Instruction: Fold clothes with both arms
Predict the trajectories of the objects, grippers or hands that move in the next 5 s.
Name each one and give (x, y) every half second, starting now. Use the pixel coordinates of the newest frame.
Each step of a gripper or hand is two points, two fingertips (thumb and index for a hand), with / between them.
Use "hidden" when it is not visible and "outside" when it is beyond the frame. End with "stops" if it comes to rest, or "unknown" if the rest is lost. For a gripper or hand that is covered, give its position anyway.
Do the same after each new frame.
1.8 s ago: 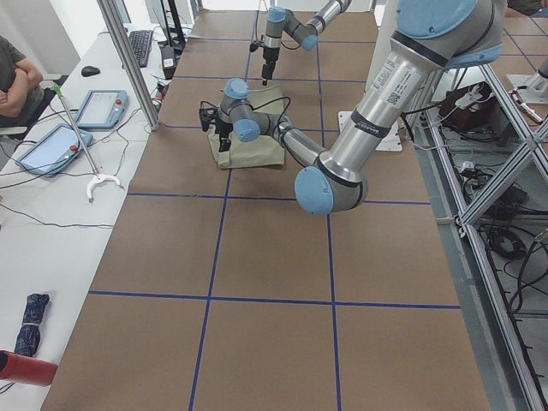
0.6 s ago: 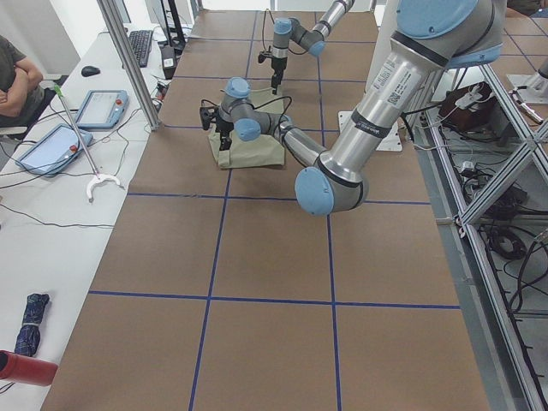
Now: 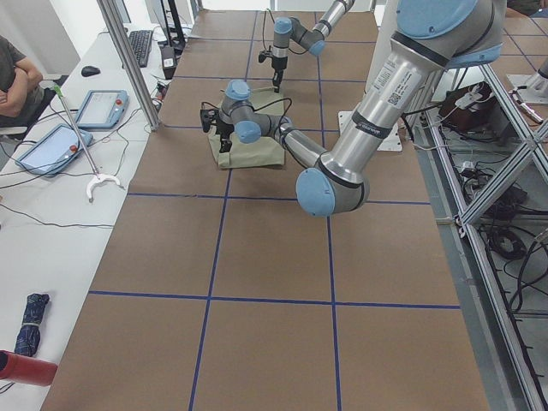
olive green garment: (249, 128) (258, 122) (272, 118) (287, 114) (296, 112) stops
human hand on the right: outside outside outside outside outside outside outside outside (26, 74)/(29, 77) (32, 74)/(36, 78) (41, 81)/(46, 84)
human hand on the left: outside outside outside outside outside outside outside outside (10, 102)/(5, 105) (25, 106)/(25, 113) (33, 109)/(36, 117)
robot's left gripper: (222, 152)/(219, 135) (222, 152)/(219, 135) (222, 150)/(219, 134) (223, 151)/(219, 134) (242, 148)/(238, 130) (278, 146)/(270, 131) (294, 149)/(284, 136) (295, 153)/(285, 140) (293, 154)/(284, 142) (290, 154)/(283, 144) (288, 151)/(284, 146)
robot's right gripper: (277, 93)/(277, 92) (289, 87)/(289, 86) (328, 89)/(328, 89) (349, 92)/(349, 90) (328, 85)/(329, 80) (296, 68)/(300, 65) (286, 62)/(289, 60) (285, 60)/(288, 59) (283, 57)/(287, 56) stops

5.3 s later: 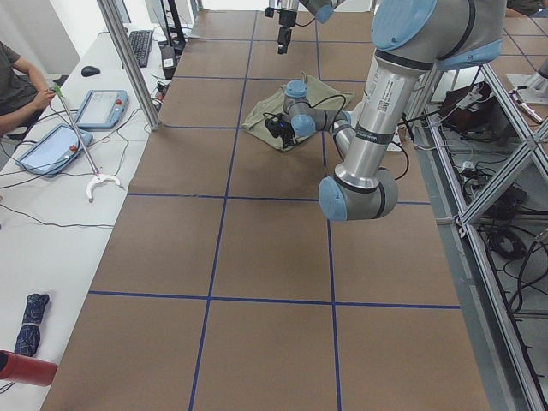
olive green garment: (295, 112) (289, 115) (282, 117) (273, 119) (262, 122) (258, 122) (255, 122) stops
robot's left gripper: (285, 148)/(284, 147) (272, 144)/(272, 144) (254, 142)/(253, 141) (232, 141)/(232, 140) (214, 135)/(214, 134) (205, 128)/(205, 127) (202, 128)/(202, 124) (192, 130)/(192, 112) (206, 138)/(206, 120) (223, 133)/(224, 114) (228, 129)/(229, 111)
robot's right gripper: (280, 55)/(284, 54) (278, 53)/(282, 52) (277, 54)/(281, 53) (276, 54)/(281, 53) (276, 53)/(281, 52) (276, 53)/(281, 52) (276, 52)/(281, 51) (276, 54)/(281, 53) (279, 72)/(282, 66) (284, 93)/(282, 83) (293, 105)/(289, 95)

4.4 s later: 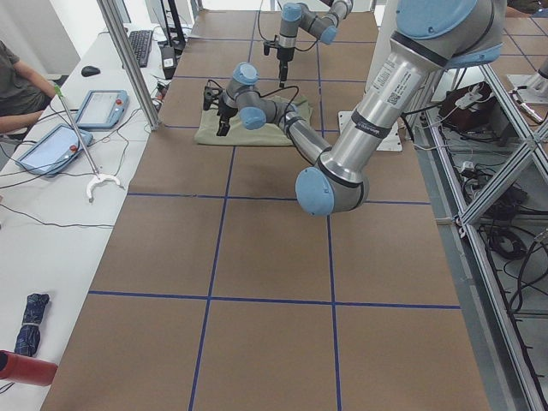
robot's left gripper: (218, 136)/(219, 117) (228, 130)/(229, 111) (229, 130)/(230, 112) (229, 130)/(230, 112) (229, 129)/(230, 111) (229, 127)/(230, 109) (229, 125)/(230, 106) (229, 125)/(230, 106) (229, 126)/(230, 107) (228, 122)/(230, 104) (228, 120)/(230, 101)
robot's right gripper: (282, 87)/(281, 79) (291, 104)/(287, 93) (296, 107)/(292, 96) (297, 107)/(293, 95) (298, 107)/(294, 95) (296, 105)/(292, 93) (295, 99)/(291, 86) (292, 90)/(288, 78) (282, 89)/(277, 77) (271, 102)/(267, 91) (275, 103)/(271, 91)

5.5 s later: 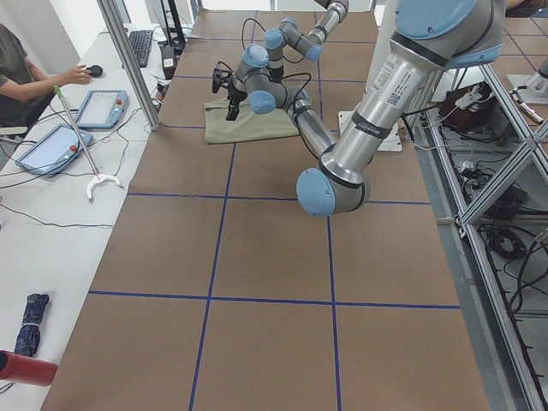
robot's right gripper: (280, 99)/(276, 88) (285, 97)/(281, 86) (288, 99)/(283, 88) (287, 97)/(282, 86) (280, 92)/(275, 81) (275, 88)/(270, 76) (266, 91)/(261, 81) (265, 98)/(261, 88) (265, 99)/(260, 88) (261, 96)/(257, 85) (257, 90)/(253, 79)

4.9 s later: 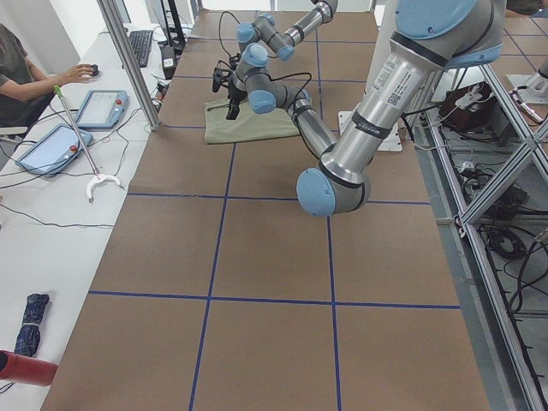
robot's right gripper: (257, 91)/(253, 80) (251, 89)/(248, 78) (248, 98)/(245, 86) (249, 100)/(246, 89) (244, 96)/(241, 85) (237, 89)/(234, 78) (227, 99)/(224, 87) (223, 109)/(219, 97) (221, 109)/(218, 96) (217, 103)/(214, 90) (211, 92)/(209, 80)

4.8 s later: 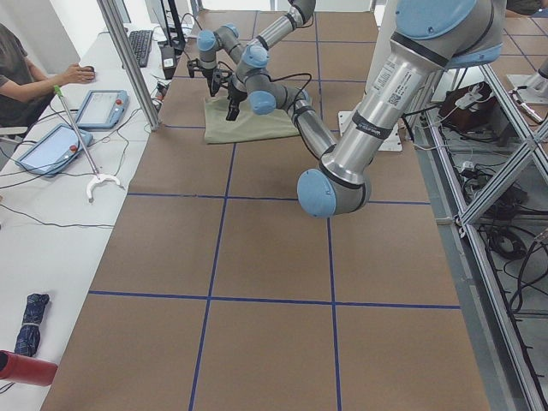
human hand on the right: (85, 67)/(94, 70) (84, 66)/(93, 70) (85, 67)/(93, 70) (85, 68)/(94, 71) (85, 66)/(94, 69) (83, 66)/(92, 69) (82, 65)/(91, 68) (82, 64)/(90, 68) (79, 63)/(86, 67) (49, 57)/(54, 59) (18, 52)/(21, 50)
robot's left gripper: (228, 120)/(230, 101) (236, 123)/(237, 104) (282, 124)/(277, 106) (312, 129)/(304, 113) (315, 130)/(307, 115) (317, 131)/(310, 117) (318, 131)/(311, 119) (317, 130)/(312, 121) (311, 127)/(310, 126) stops
robot's right gripper: (213, 96)/(211, 83) (210, 91)/(208, 79) (225, 87)/(223, 78) (233, 83)/(232, 76) (233, 83)/(232, 76) (233, 84)/(232, 76) (233, 84)/(232, 76) (233, 83)/(232, 76) (233, 83)/(232, 76) (241, 86)/(241, 79) (256, 91)/(260, 85)

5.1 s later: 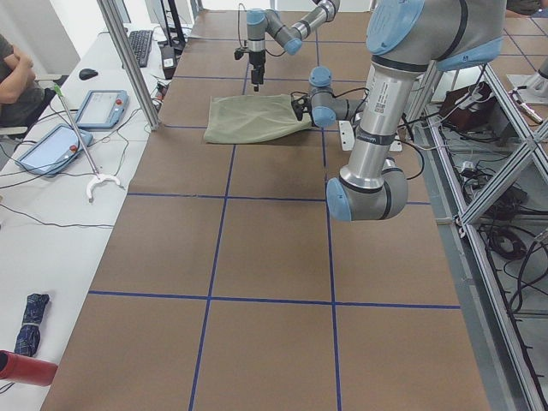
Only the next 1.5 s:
human hand on the right: (15, 51)/(17, 49) (18, 59)/(22, 58) (22, 67)/(27, 67) (24, 71)/(29, 72)
robot's right gripper: (258, 92)/(263, 85) (281, 97)/(289, 90) (300, 105)/(309, 97) (306, 108)/(315, 100)

